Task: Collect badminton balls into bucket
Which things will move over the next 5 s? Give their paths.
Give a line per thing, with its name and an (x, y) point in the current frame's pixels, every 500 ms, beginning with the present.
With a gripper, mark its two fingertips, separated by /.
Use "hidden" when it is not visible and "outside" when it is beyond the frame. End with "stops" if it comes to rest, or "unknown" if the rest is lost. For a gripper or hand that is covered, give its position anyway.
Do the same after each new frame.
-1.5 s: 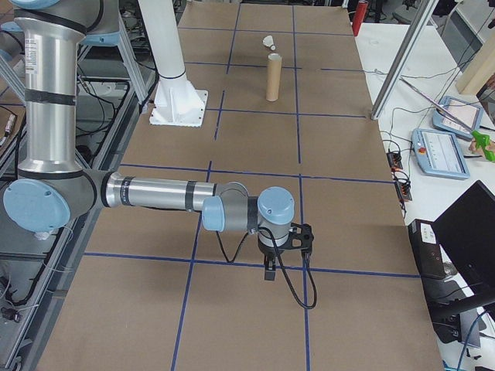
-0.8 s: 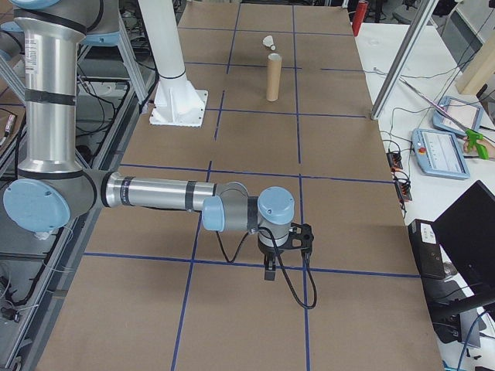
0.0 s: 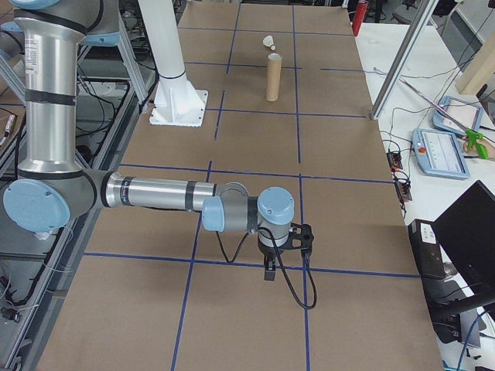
white shuttlecock: (269, 43) (269, 43) (269, 43) (269, 43) (269, 43) (269, 43) (269, 43) (268, 39) (267, 32) (265, 25) (267, 19)
right gripper: outside outside outside (275, 25)/(272, 24) (274, 32)/(271, 30) (272, 38)/(269, 36) (271, 41)/(268, 38) (270, 37)/(268, 35) (268, 29)/(266, 27) (266, 21)/(265, 19) (267, 16)/(267, 14)

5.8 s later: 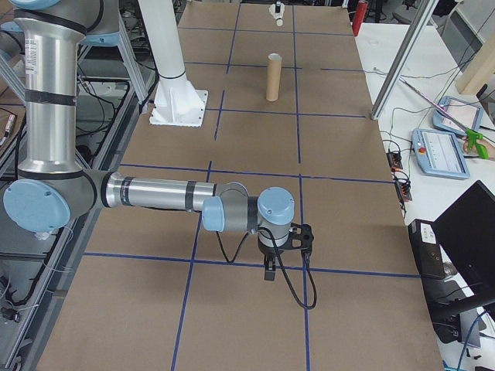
white shuttlecock: (277, 14) (279, 19) (280, 20) (279, 22) (277, 28) (275, 34) (276, 39) (278, 44) (277, 44) (276, 49) (275, 56)
right gripper: (278, 12)/(278, 9) (279, 18)/(279, 15) (279, 19)/(279, 16) (278, 21)/(278, 18) (275, 28)/(275, 25) (273, 35)/(273, 31) (274, 40)/(274, 37) (274, 45)/(274, 42) (273, 46)/(273, 43) (272, 48)/(271, 45) (269, 51)/(268, 48)

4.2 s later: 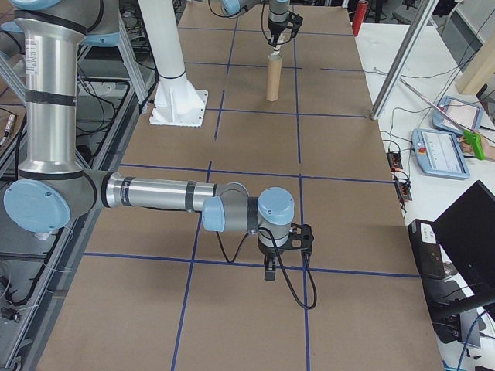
white shuttlecock: (277, 45) (276, 52) (275, 60) stops
right gripper: (273, 46)/(272, 43) (271, 50)/(270, 46) (269, 52)/(267, 48) (277, 40)/(276, 37) (286, 29)/(284, 25) (294, 17)/(293, 14) outside outside outside outside outside

